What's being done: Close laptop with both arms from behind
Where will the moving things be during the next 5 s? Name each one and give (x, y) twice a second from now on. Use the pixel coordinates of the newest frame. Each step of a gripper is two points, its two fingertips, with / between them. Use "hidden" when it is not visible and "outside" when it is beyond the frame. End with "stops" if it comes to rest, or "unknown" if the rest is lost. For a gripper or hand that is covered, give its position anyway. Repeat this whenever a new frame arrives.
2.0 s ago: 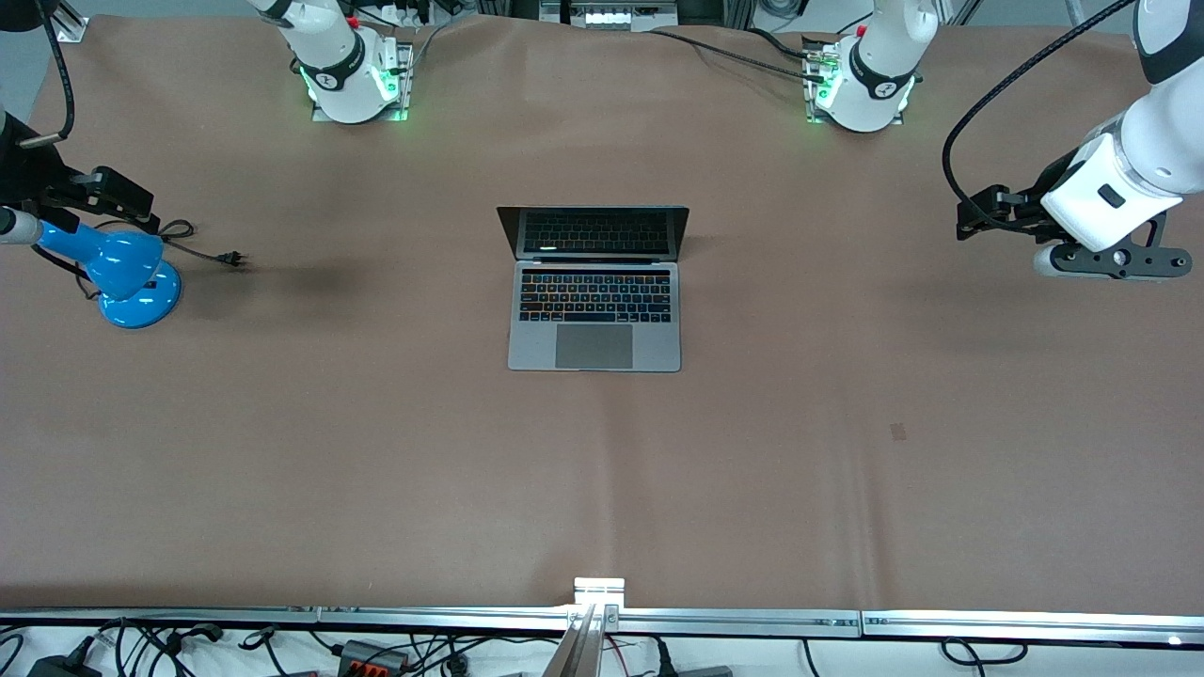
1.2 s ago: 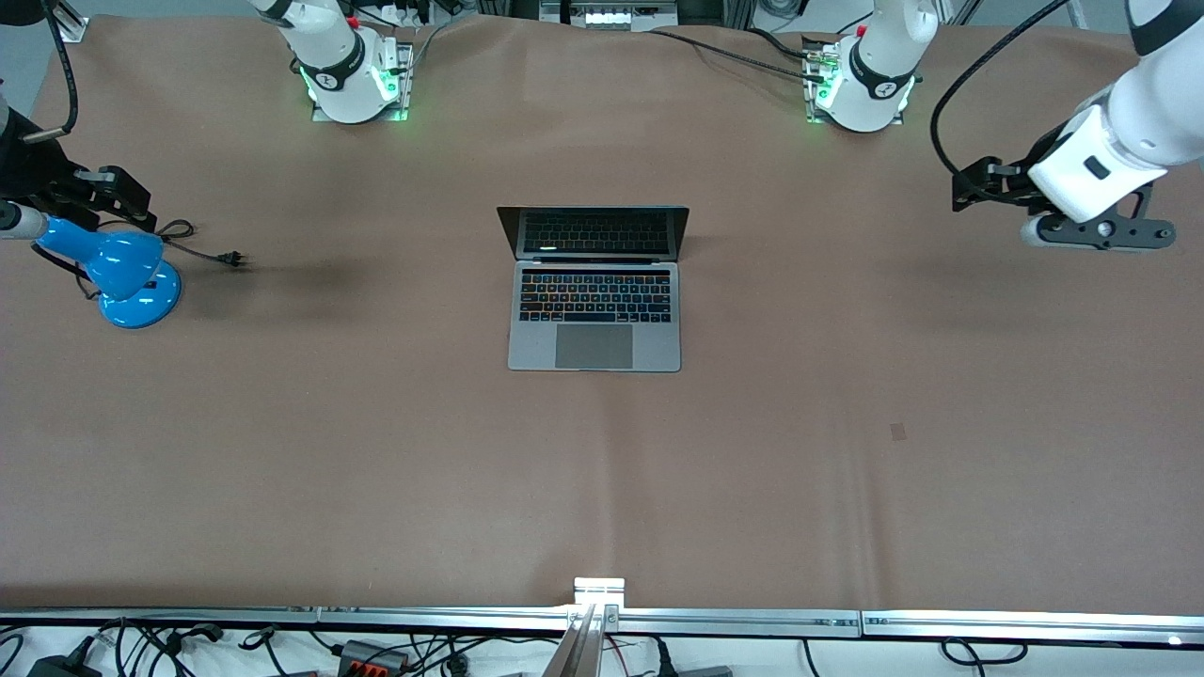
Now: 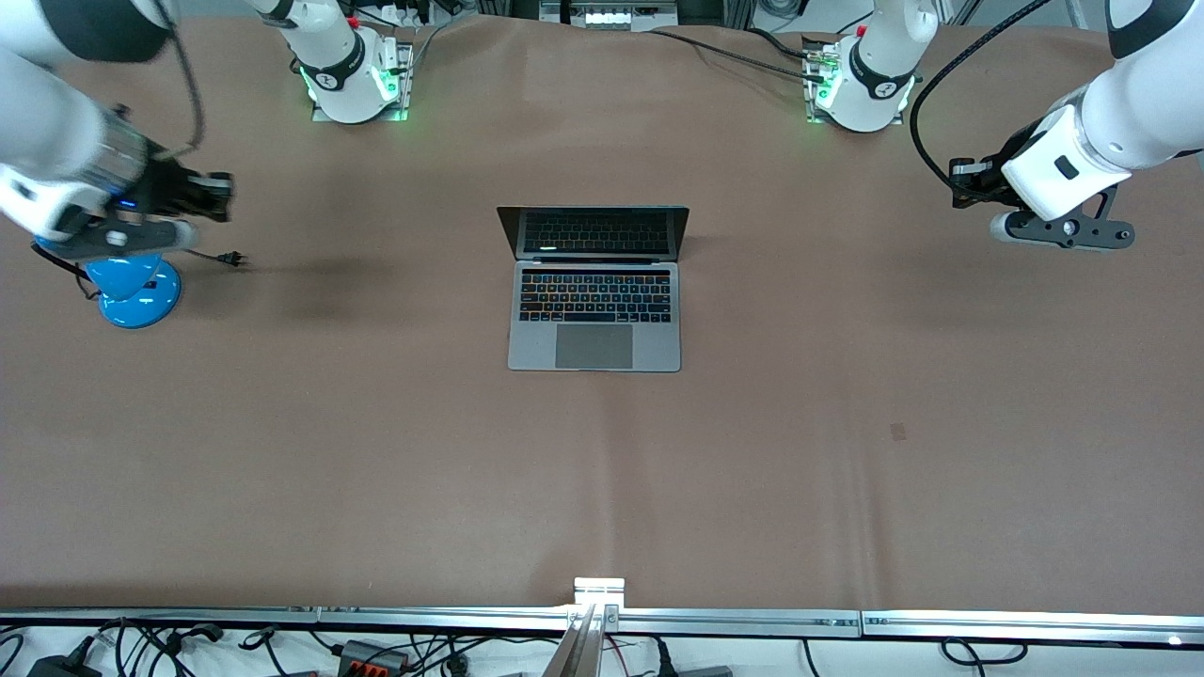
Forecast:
silver laptop: (595, 288) (595, 288) (595, 288) (595, 288) (595, 289) (595, 300) (595, 310) stops
robot's left gripper: (956, 201)/(957, 201) (882, 189)/(883, 190) (764, 169)/(764, 169) (694, 164)/(694, 164) (676, 205)/(677, 205) (661, 228)/(662, 228) (663, 262)/(664, 262) (661, 303)/(662, 303) (657, 322)/(658, 322) (655, 333)/(656, 333) (655, 339)/(655, 339)
robot's right gripper: (229, 215)/(229, 215) (351, 198)/(352, 198) (454, 164)/(454, 164) (524, 153)/(524, 153) (542, 193)/(543, 193) (545, 220)/(545, 220) (533, 248)/(534, 248) (536, 275)/(536, 275) (537, 289)/(538, 289) (544, 302)/(544, 302) (545, 309)/(545, 309)

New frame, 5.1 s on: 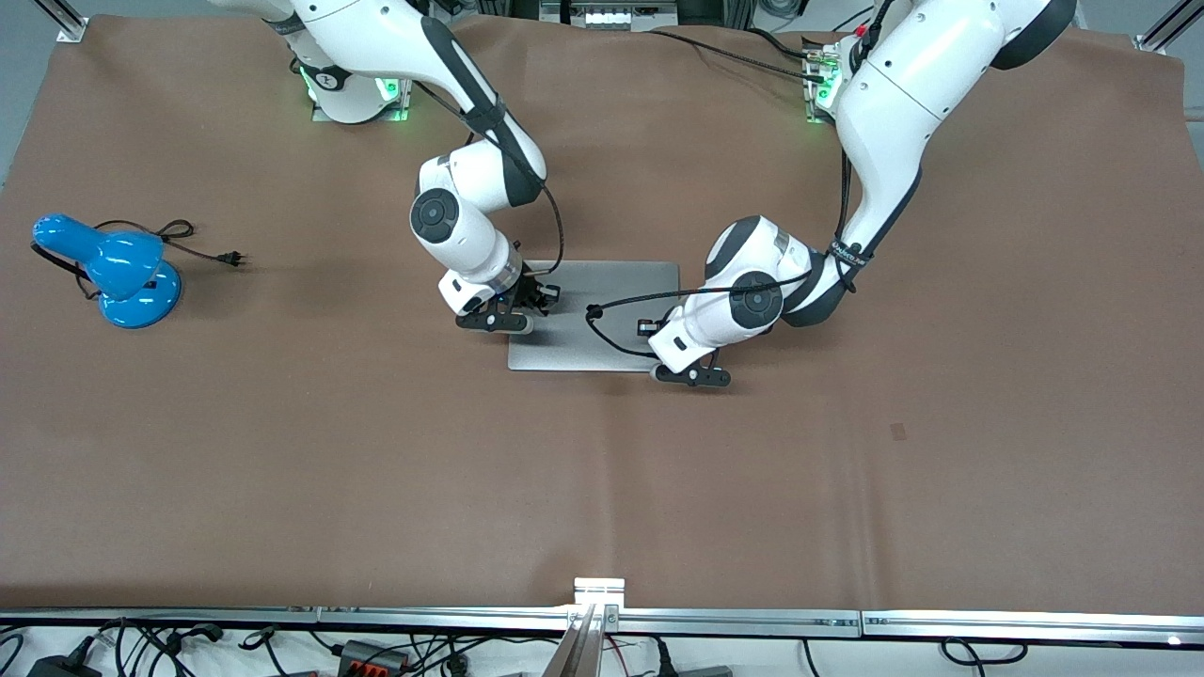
robot's left gripper: (654, 339)/(655, 339) (658, 333)/(659, 334) (718, 302)/(718, 302) (838, 259)/(848, 259) (928, 234)/(978, 231) (969, 239)/(1041, 232) (997, 246)/(1068, 241) stops
robot's right gripper: (542, 312)/(542, 312) (532, 320)/(533, 320) (456, 326)/(457, 326) (372, 318)/(373, 318) (292, 305)/(306, 304) (209, 314)/(273, 313) (75, 317)/(148, 321) (69, 311)/(147, 313) (80, 270)/(155, 272) (89, 249)/(161, 251) (82, 243)/(156, 244)

